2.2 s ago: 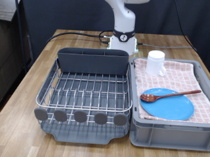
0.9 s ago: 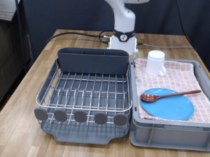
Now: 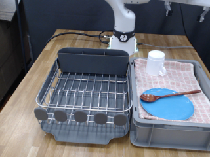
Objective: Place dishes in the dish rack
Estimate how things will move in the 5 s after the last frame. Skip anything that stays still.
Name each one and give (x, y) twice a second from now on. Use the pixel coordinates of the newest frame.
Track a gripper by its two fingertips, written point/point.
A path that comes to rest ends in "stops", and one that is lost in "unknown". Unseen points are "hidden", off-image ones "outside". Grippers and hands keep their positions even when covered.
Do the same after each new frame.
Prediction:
gripper: (170, 16)/(195, 21) (174, 21)/(198, 27) (177, 32)/(200, 41) (177, 46)/(199, 56) (178, 58)/(198, 68) (175, 66)/(194, 78) (171, 75)/(189, 87) (168, 85)/(186, 98) (165, 90)/(183, 101) (164, 93)/(182, 103) (166, 95)/(178, 103)

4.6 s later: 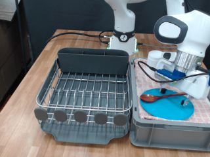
brown wooden spoon: (169, 96) (169, 97) (171, 98) (174, 87) (175, 68) (165, 62) (152, 55) (140, 48) (128, 44) (116, 42) (113, 40)
gripper: (163, 93)/(181, 104) (167, 96)/(176, 102) (172, 97)/(174, 98) (177, 86)/(179, 88) (179, 66)/(181, 68) (170, 65)/(171, 66) (154, 55)/(155, 56) (139, 47)/(140, 48) (129, 46)/(130, 47) (115, 42)/(115, 43) (112, 41)/(112, 42)

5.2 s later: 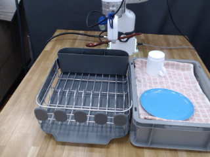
brown wooden spoon: (113, 40) (119, 41) (112, 40) (104, 54) (102, 57) stops
gripper: (114, 41)/(114, 42) (120, 41)/(120, 42) (113, 41)/(113, 42) (108, 41)/(107, 44) (100, 37)/(100, 44) (113, 31)/(122, 39) (124, 30)/(131, 37) (128, 35)/(146, 40) (136, 42)/(158, 48) (142, 43)/(163, 49) (154, 55)/(174, 58)

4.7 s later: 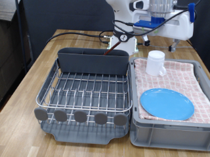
gripper: (148, 46)/(169, 51) (156, 60)/(176, 63) (156, 67)/(177, 68) (150, 72)/(170, 73) (150, 79)/(169, 79) (152, 85)/(171, 86) (152, 88)/(171, 89) (153, 89)/(170, 90) (157, 89)/(163, 90) (161, 89)/(161, 89) (160, 88)/(164, 88)

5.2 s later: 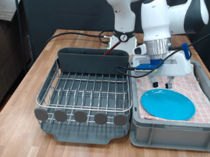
blue plate: (168, 105) (168, 105) (168, 105) (168, 105) (168, 105) (169, 105) (171, 105) (177, 105) (181, 105) stops
gripper: (158, 87)/(166, 87) (149, 79)/(168, 81) (147, 78)/(167, 80) (148, 81)/(167, 81) (149, 85)/(169, 85) (150, 87)/(169, 87) (152, 89)/(171, 89) (156, 89)/(167, 89) (161, 89)/(162, 89) (161, 89)/(162, 89) (156, 89)/(156, 89)

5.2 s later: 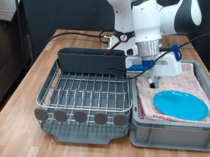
blue plate: (181, 105) (181, 105) (181, 105) (181, 105) (181, 105) (181, 105) (181, 105) (182, 105) (184, 106) (189, 106) (190, 106)
gripper: (155, 87)/(155, 87) (156, 83)/(156, 83) (159, 83)/(159, 83) (155, 83)/(167, 84) (149, 84)/(170, 85) (149, 88)/(170, 89) (151, 92)/(172, 92) (154, 94)/(175, 94) (157, 94)/(173, 94) (163, 94)/(166, 94) (165, 94)/(165, 94)

